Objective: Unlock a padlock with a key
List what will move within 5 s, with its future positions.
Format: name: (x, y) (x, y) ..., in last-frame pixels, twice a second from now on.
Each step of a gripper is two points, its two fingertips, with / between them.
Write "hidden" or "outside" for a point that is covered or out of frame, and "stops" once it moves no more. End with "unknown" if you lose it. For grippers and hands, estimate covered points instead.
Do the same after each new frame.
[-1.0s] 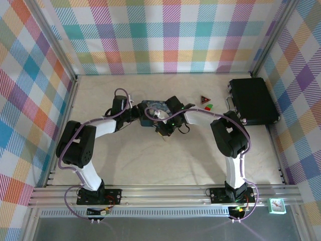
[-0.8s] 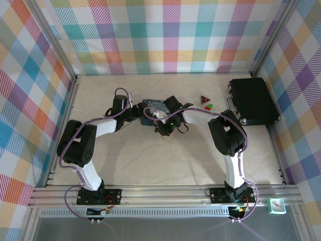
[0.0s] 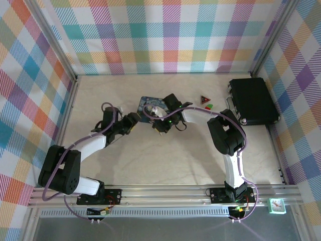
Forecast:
small black padlock: hidden hidden hidden (152, 126) (151, 126) (149, 126) (145, 129) (144, 137) (153, 152) (156, 151) (156, 151)
silver keys on a ring: (159, 132) (159, 132) (160, 133) (158, 131) (157, 131) (157, 131) (154, 131) (148, 144) (154, 158) stops
robot's left gripper: (135, 123)/(140, 118) (147, 124)/(151, 120) (151, 120)/(151, 120) (149, 120)/(149, 120) (147, 121)/(147, 121) (142, 122)/(143, 122) (140, 124)/(140, 124) (141, 131)/(141, 131) (155, 145)/(155, 145) (143, 139)/(157, 138) (102, 118)/(119, 117)
robot's right gripper: (157, 128)/(157, 127) (156, 128)/(157, 127) (157, 128)/(157, 127) (160, 123)/(168, 120) (161, 108)/(171, 110) (163, 109)/(172, 113) (162, 109)/(173, 113) (168, 107)/(185, 107) (195, 119)/(213, 118) (211, 120)/(229, 120) (214, 114)/(230, 114)

